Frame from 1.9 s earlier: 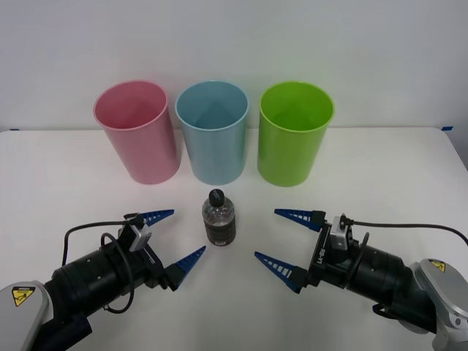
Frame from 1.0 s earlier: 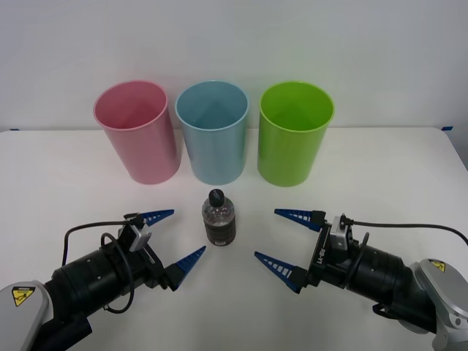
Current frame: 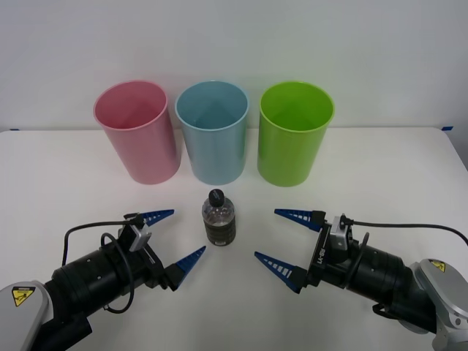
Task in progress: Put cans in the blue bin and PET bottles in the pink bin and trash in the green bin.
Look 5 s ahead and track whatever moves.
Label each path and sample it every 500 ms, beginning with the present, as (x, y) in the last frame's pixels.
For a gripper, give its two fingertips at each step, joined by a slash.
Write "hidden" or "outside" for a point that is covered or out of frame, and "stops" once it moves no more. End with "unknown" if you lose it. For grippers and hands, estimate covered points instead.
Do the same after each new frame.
left gripper: (174, 211)/(205, 246) (165, 207)/(196, 242) (156, 202)/(187, 237) (143, 202)/(174, 237) (121, 211)/(152, 246) (96, 228)/(127, 268) (73, 245)/(104, 290) (60, 258)/(92, 306) (49, 269)/(82, 317) (37, 280)/(72, 328) (29, 284)/(65, 331)

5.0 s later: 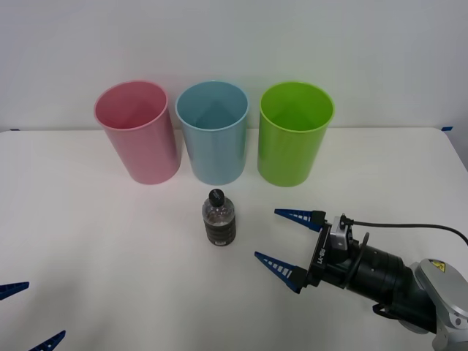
right gripper: (274, 211)/(254, 253) (274, 211)/(254, 253) (274, 211)/(254, 253) (274, 211)/(254, 253) (274, 211)/(254, 253) (274, 212)/(254, 255) (271, 217)/(251, 260) (262, 213)/(240, 255) (253, 209)/(229, 250) (244, 206)/(219, 246) (238, 205)/(212, 244)

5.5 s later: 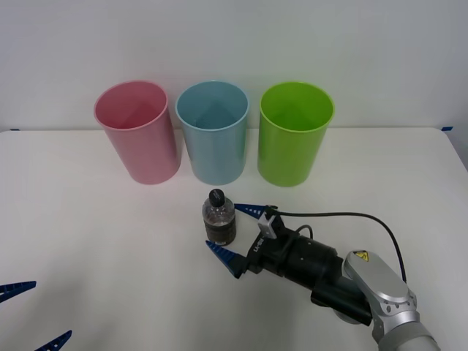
clear plastic bottle with black cap and label: (219, 219) (219, 219) (219, 219) (219, 219) (219, 220) (219, 219) (219, 218) (223, 209) (244, 191) (250, 170) (247, 147)
right gripper: (232, 205)/(206, 241) (229, 204)/(202, 239) (226, 203)/(198, 237) (224, 202)/(195, 235) (221, 204)/(199, 229) (221, 206)/(203, 224) (222, 205)/(203, 222) (228, 197)/(207, 215) (251, 180)/(227, 197) (257, 161)/(233, 177) (254, 140)/(229, 154)

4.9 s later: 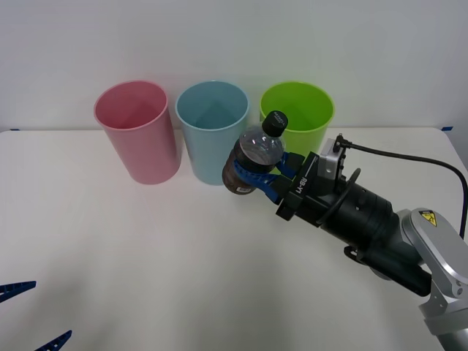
clear plastic bottle with black cap and label: (253, 155) (227, 123) (187, 90) (150, 63) (133, 55) (133, 48) (132, 51) (125, 57) (122, 60) (121, 59) hidden
right gripper: (260, 148)/(235, 162) (233, 116)/(207, 129) (192, 83)/(165, 95) (154, 56)/(126, 66) (136, 47)/(110, 58) (138, 42)/(114, 53) (137, 46)/(114, 58) (130, 52)/(107, 64) (128, 54)/(104, 68) (130, 53)/(102, 68) (144, 46)/(92, 72)

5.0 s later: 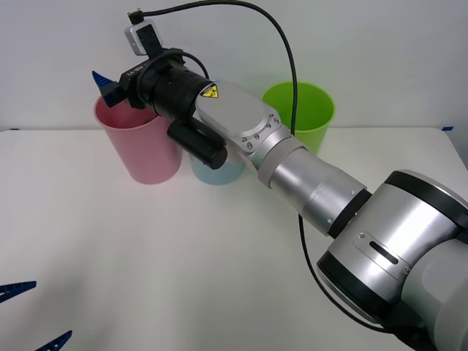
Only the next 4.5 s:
right gripper: (144, 46)/(92, 72) (128, 38)/(72, 65) (104, 42)/(48, 75) (127, 69)/(80, 111) (179, 108)/(145, 157) (232, 155)/(213, 210) (274, 196)/(266, 256) (294, 223)/(291, 287) (306, 245)/(304, 309) (315, 258)/(312, 321)

